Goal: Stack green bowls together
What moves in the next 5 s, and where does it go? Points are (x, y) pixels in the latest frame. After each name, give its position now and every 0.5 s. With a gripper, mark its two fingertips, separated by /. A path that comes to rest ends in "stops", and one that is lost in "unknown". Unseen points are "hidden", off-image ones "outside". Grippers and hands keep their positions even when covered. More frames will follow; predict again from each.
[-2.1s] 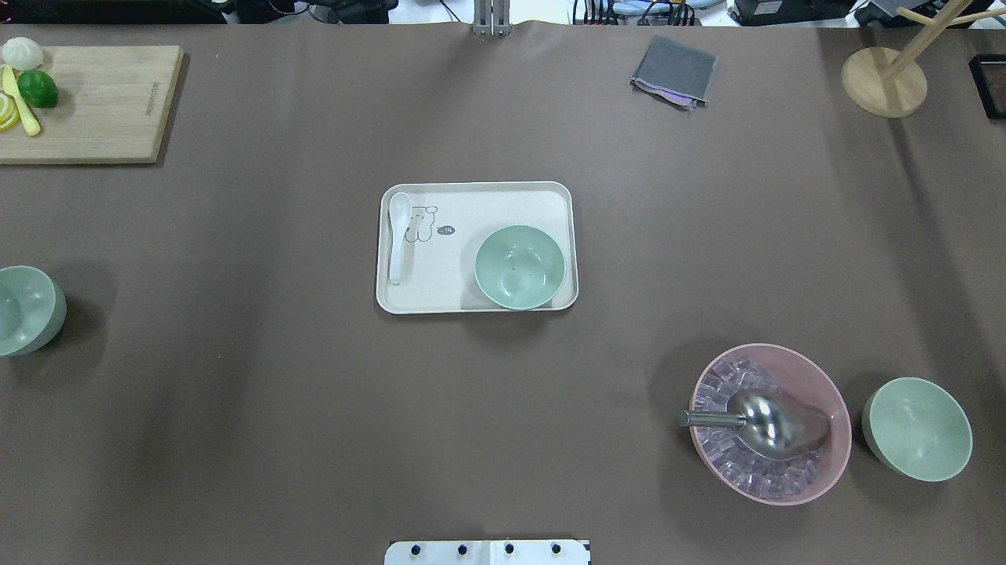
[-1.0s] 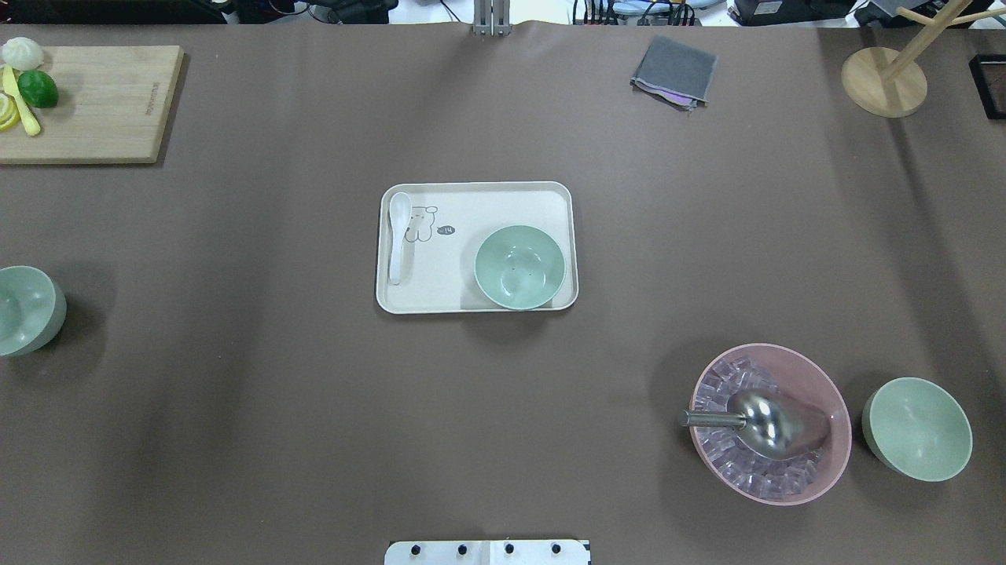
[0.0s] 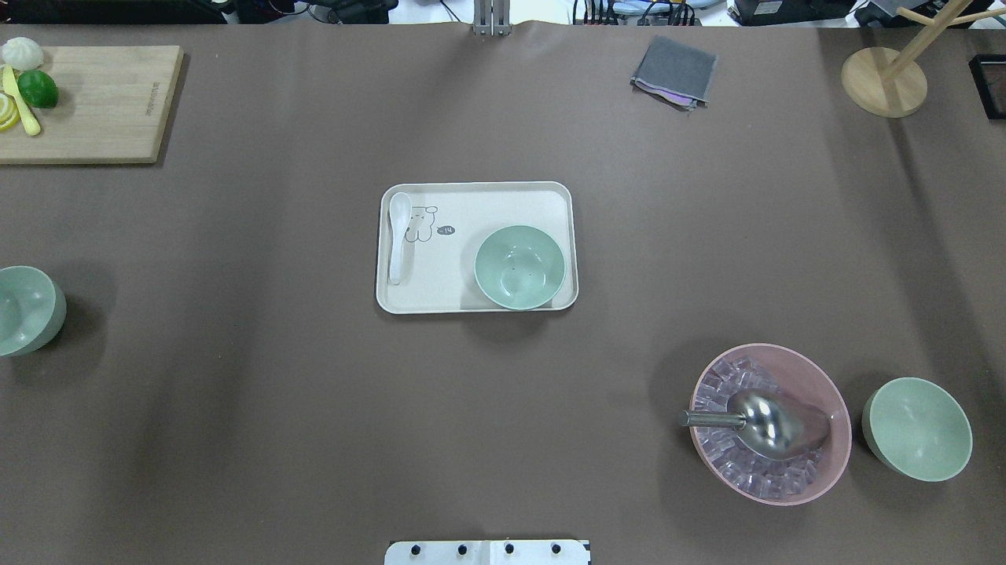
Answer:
green bowl: (19, 311) (19, 311) (19, 311) (19, 311) (19, 311) (19, 311) (20, 314) (28, 302) (76, 246) (208, 171) (331, 193)
robot's left gripper: outside outside outside outside outside outside outside outside (17, 245)/(19, 244) (163, 193)/(165, 192) (328, 227)/(330, 226)

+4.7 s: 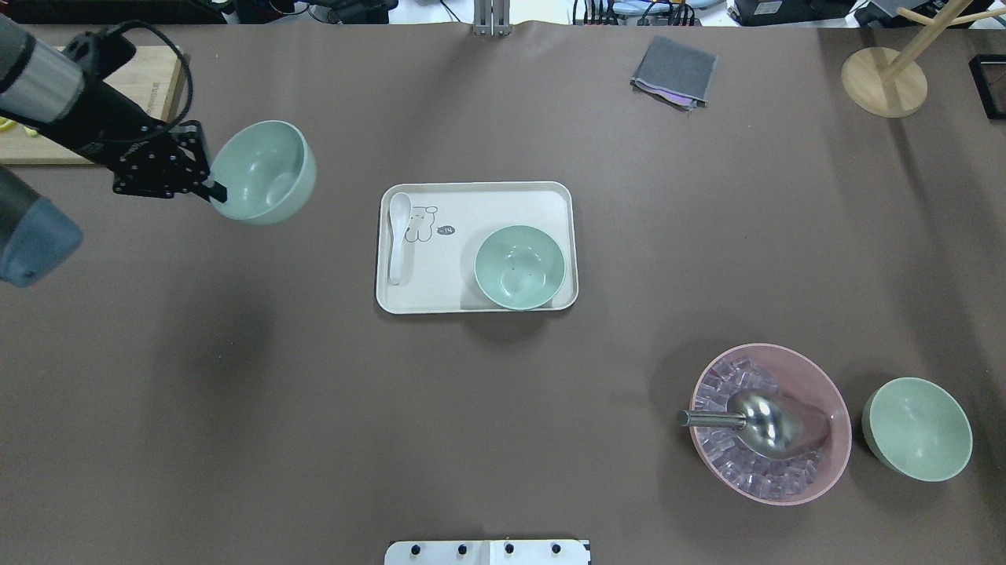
green bowl: (262, 173) (366, 204) (435, 225) (437, 228) (439, 232) (454, 243) (489, 254) (511, 248) (519, 264) stops
green bowl: (916, 428) (916, 428) (916, 428) (916, 428) (915, 427) (917, 411) (931, 386) (931, 367) (929, 336) (907, 238) (754, 185)
robot's left gripper: (222, 199)/(224, 198) (364, 240)/(367, 239) (394, 252)/(396, 251) (395, 253)/(397, 252) (398, 258)/(400, 257) (406, 267)/(409, 266) (450, 278)/(453, 277) (470, 266)/(472, 265) (459, 272)/(486, 259) (417, 237)/(468, 208) (307, 168)/(357, 132)
robot's right gripper: outside (1004, 341)/outside (948, 370)/(1000, 373) (931, 408)/(982, 409) (933, 421)/(959, 420) (944, 416)/(946, 416) (960, 392)/(962, 392) (959, 375)/(961, 375) (953, 354)/(954, 355) (943, 267)/(944, 268) (786, 193)/(788, 194)

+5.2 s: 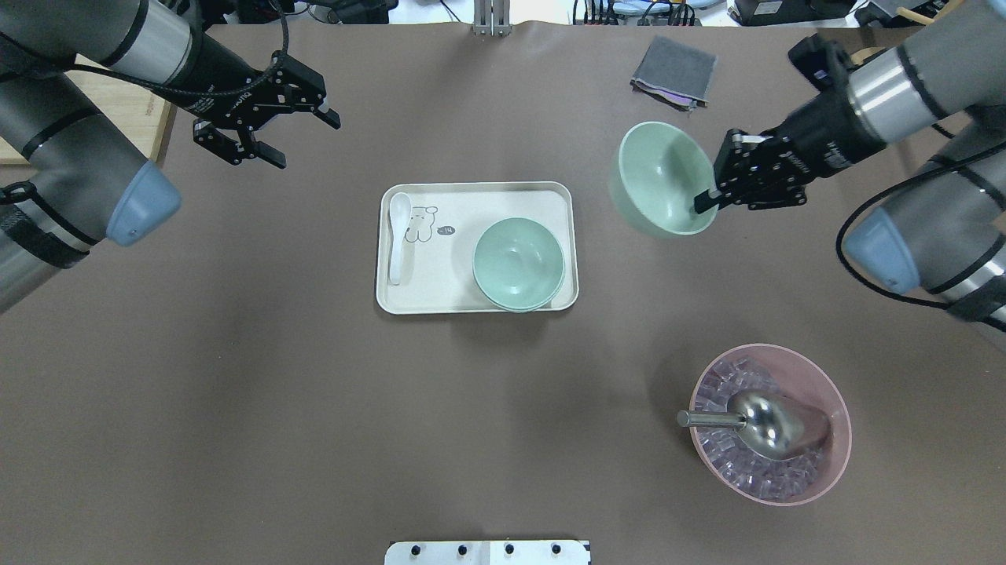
green bowl: (663, 179) (571, 226) (528, 245) (523, 248) (521, 252) stops
robot's left gripper: (288, 161)/(337, 126) (279, 163)/(328, 127) (275, 166)/(324, 130) (274, 166)/(323, 131) (274, 166)/(323, 131) (273, 165)/(322, 130) (230, 145)/(278, 113) (52, 110)/(104, 107) outside outside outside
robot's right gripper: (692, 211)/(694, 212) (588, 268)/(590, 269) (559, 261)/(562, 262) (559, 267)/(561, 268) (559, 267)/(561, 267) (540, 247)/(576, 261) (610, 162)/(664, 187) (799, 122)/(862, 118) (957, 145)/outside outside outside

